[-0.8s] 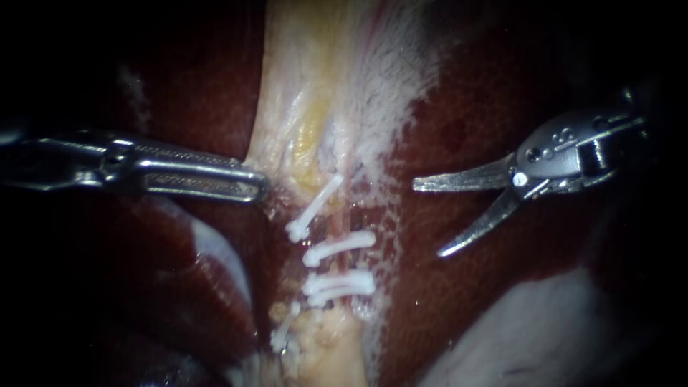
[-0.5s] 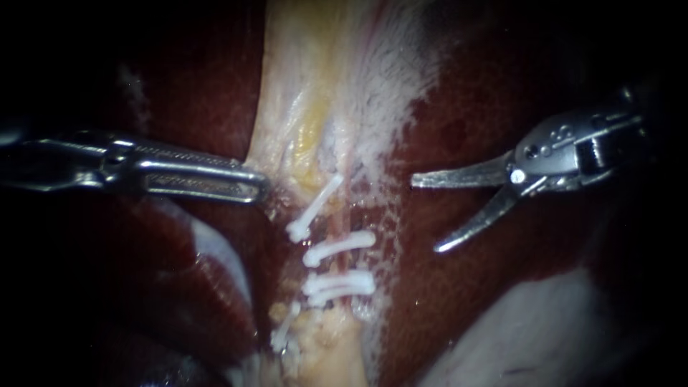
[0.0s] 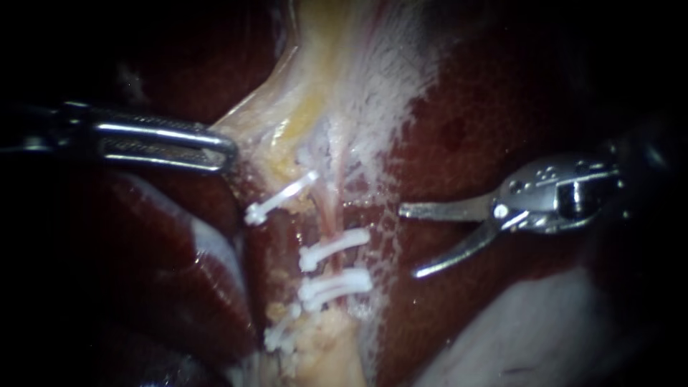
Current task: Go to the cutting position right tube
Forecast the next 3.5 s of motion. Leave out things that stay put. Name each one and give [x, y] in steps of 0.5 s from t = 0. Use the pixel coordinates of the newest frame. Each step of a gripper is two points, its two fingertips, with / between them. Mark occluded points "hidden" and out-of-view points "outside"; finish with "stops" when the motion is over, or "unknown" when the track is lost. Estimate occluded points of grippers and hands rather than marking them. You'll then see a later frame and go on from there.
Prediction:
pale yellowish gallbladder tissue: [294, 110] [282, 116] stops
white surgical clip: [281, 199] [263, 205] stops
white surgical clip: [333, 247] [323, 258] stops
pair of white surgical clips: [334, 287] [326, 297] [325, 299] stops
left gripper: [234, 149]/[228, 169] [216, 155]/[210, 175] stops
right gripper: [399, 211]/[414, 275] [372, 258]/[388, 315] [357, 259]/[364, 310] [341, 260]/[341, 306] [326, 261]/[317, 301] [321, 263]/[312, 301] [316, 264]/[306, 300] [311, 266]/[301, 300]

